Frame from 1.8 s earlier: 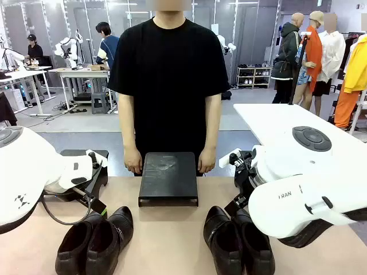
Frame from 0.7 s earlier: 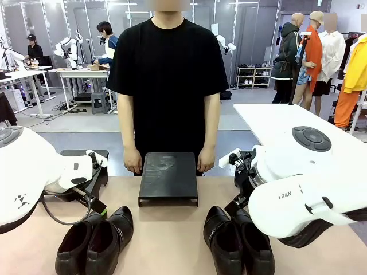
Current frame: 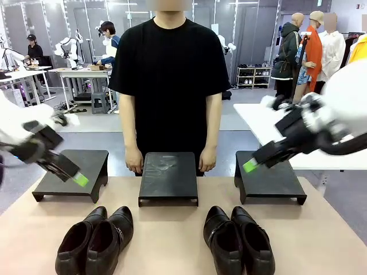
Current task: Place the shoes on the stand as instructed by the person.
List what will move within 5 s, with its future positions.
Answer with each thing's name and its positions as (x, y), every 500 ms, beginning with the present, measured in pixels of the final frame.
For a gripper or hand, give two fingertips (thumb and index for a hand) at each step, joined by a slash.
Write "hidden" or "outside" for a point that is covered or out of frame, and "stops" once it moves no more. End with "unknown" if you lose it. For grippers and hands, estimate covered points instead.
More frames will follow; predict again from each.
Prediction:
hand on the left: (142, 168)/(140, 173) (144, 166)/(142, 171) (145, 167)/(142, 172) (145, 170)/(141, 174) (140, 175)/(135, 180) (133, 176)/(128, 182) (134, 175)/(129, 181) (147, 175)/(143, 180) (159, 174)/(155, 179) (157, 173)/(153, 178) (153, 172)/(149, 177)
hand on the right: (200, 168)/(201, 172) (204, 168)/(206, 172) (207, 168)/(209, 172) (209, 166)/(211, 170) (220, 118)/(227, 118) (232, 85)/(248, 85) (223, 130)/(241, 141) (230, 131)/(247, 143) (237, 131)/(253, 145) (236, 131)/(252, 144) (234, 130)/(250, 144)
robot's left gripper: (86, 186)/(70, 180) outside/(5, 180) outside outside outside stops
robot's right gripper: (264, 167)/(245, 170) (341, 169)/(342, 155) outside outside outside outside outside outside (345, 195)/(337, 175) (289, 210)/(268, 194) (257, 220)/(229, 211)

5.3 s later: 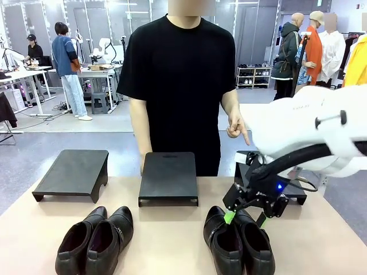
black leather shoe: (223, 242) (223, 242) (223, 242) (223, 242) (223, 241) (246, 217) (280, 183) (281, 186) (280, 184) (271, 173) (263, 162)
black leather shoe: (254, 242) (254, 242) (254, 242) (254, 242) (253, 241) (276, 217) (311, 183) (312, 186) (310, 184) (299, 173) (288, 162)
hand on the right: (232, 131)/(249, 145) (231, 130)/(248, 144) (231, 130)/(248, 144) (230, 129)/(247, 143) (228, 126)/(245, 140) (226, 124)/(244, 138) (224, 121)/(243, 135) (223, 119)/(241, 132) (221, 119)/(239, 131) (219, 118)/(237, 130) (217, 117)/(235, 129)
robot's right gripper: (257, 226)/(227, 220) (257, 236)/(227, 233) (247, 247)/(231, 247) (243, 248)/(232, 248) (240, 247)/(238, 247) (261, 217)/(259, 217) (298, 186)/(295, 186) (300, 189)/(298, 189) (299, 187)/(297, 187) (286, 167)/(284, 167) (279, 166)/(277, 166)

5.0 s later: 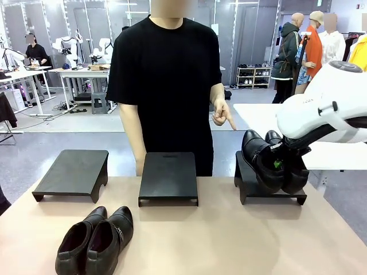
black leather shoe: (263, 162) (261, 159) (260, 161) (259, 163) (260, 168) stops
black leather shoe: (288, 162) (284, 160) (283, 162) (282, 164) (282, 168) stops
hand on the left: (147, 177)/(142, 182) (147, 177)/(142, 182) (147, 176)/(143, 182) (149, 176)/(144, 181) (152, 175)/(148, 180) (158, 174)/(154, 179) (164, 171)/(160, 176) (166, 169)/(162, 174) (158, 169)/(155, 174) (144, 169)/(141, 173) (143, 167)/(141, 172)
hand on the right: (217, 117)/(235, 129) (218, 117)/(237, 129) (220, 118)/(239, 130) (222, 119)/(240, 131) (224, 120)/(243, 133) (227, 120)/(242, 132) (229, 153)/(232, 159) (234, 165)/(236, 170) (221, 171)/(225, 174) (211, 171)/(214, 173) (208, 172)/(212, 176)
robot's right gripper: (279, 166)/(277, 166) (276, 164)/(274, 164) (274, 165)/(272, 165) (273, 168)/(271, 168) (276, 167)/(269, 167) (283, 164)/(264, 162) (284, 164)/(263, 162) (283, 164)/(263, 162) (283, 164)/(263, 162) (283, 164)/(263, 162) (304, 171)/(286, 163)

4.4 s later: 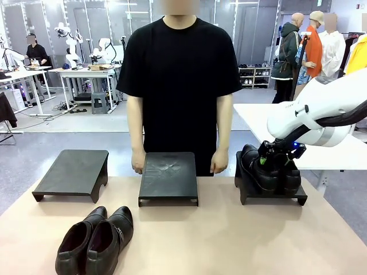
hand on the left: (144, 169)/(141, 174) (144, 168)/(141, 172) (143, 166)/(141, 171) (143, 165)/(142, 170) (139, 150)/(133, 154) (104, 44)/(96, 42) (95, 129)/(82, 142) (95, 135)/(82, 148) (97, 134)/(83, 147) (99, 132)/(85, 145) (102, 129)/(88, 143)
hand on the right: (211, 171)/(214, 173) (209, 172)/(212, 175) (206, 173)/(210, 177) (204, 175)/(208, 179) (214, 176)/(217, 180) (212, 176)/(216, 180) (197, 170)/(201, 172) (194, 167)/(198, 171) (198, 169)/(202, 172) (203, 171)/(207, 175) (208, 174)/(212, 177)
robot's left gripper: outside outside outside outside outside outside outside outside outside (23, 164)/(16, 184) (61, 197)/(38, 207)
robot's right gripper: (283, 164)/(263, 162) (296, 167)/(276, 161) (349, 203)/(344, 188) outside stops

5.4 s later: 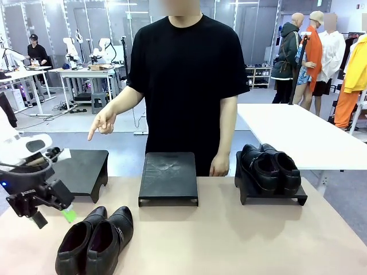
black leather shoe: (79, 242) (79, 242) (79, 242) (79, 242) (79, 242) (80, 242) (76, 221) (47, 178) (40, 151) (40, 152) (41, 155)
black leather shoe: (109, 242) (109, 242) (109, 242) (109, 242) (109, 242) (109, 242) (106, 218) (77, 173) (67, 149) (65, 150) (66, 153)
hand on the left: (103, 128)/(88, 140) (104, 126)/(89, 138) (106, 126)/(90, 138) (107, 126)/(91, 137) (109, 126)/(93, 137) (110, 126)/(93, 137) (109, 126)/(93, 137) (110, 125)/(93, 137) (118, 121)/(98, 133) stops
robot's left gripper: (73, 221)/(46, 225) (89, 228)/(62, 230) (100, 233)/(72, 233) (103, 240)/(81, 239) (99, 247)/(89, 246) (95, 247)/(92, 247) (91, 223)/(88, 223) (60, 177)/(58, 177) (51, 156)/(49, 155) (50, 155)/(48, 155) (51, 158)/(49, 158)

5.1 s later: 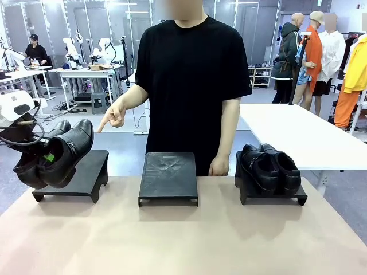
black leather shoe: (41, 155) (47, 154) (52, 154) (55, 157) (57, 161) (59, 164) stops
black leather shoe: (66, 154) (72, 153) (75, 153) (77, 156) (79, 160) (81, 164) stops
hand on the left: (119, 120)/(98, 132) (118, 119)/(97, 132) (119, 115)/(98, 127) (119, 113)/(98, 124) (117, 115)/(97, 126) (116, 117)/(95, 128) (121, 121)/(106, 133) (137, 143)/(131, 150) (146, 166)/(143, 170) (148, 169)/(145, 174) (154, 168)/(151, 173)
hand on the right: (209, 175)/(213, 178) (209, 175)/(213, 178) (208, 175)/(212, 178) (208, 175)/(212, 178) (207, 175)/(211, 178) (207, 175)/(211, 178) (207, 174)/(211, 178) (208, 174)/(212, 177) (214, 170)/(218, 172) (218, 169)/(222, 171) (222, 170)/(226, 173)
robot's left gripper: (51, 159)/(49, 159) (56, 158)/(54, 158) (62, 157)/(60, 157) (65, 160)/(63, 160) (68, 163)/(66, 163) (72, 163)/(61, 162) (75, 160)/(55, 159) (75, 160)/(54, 159) (75, 160)/(54, 159) (75, 160)/(54, 159) (73, 154)/(52, 154)

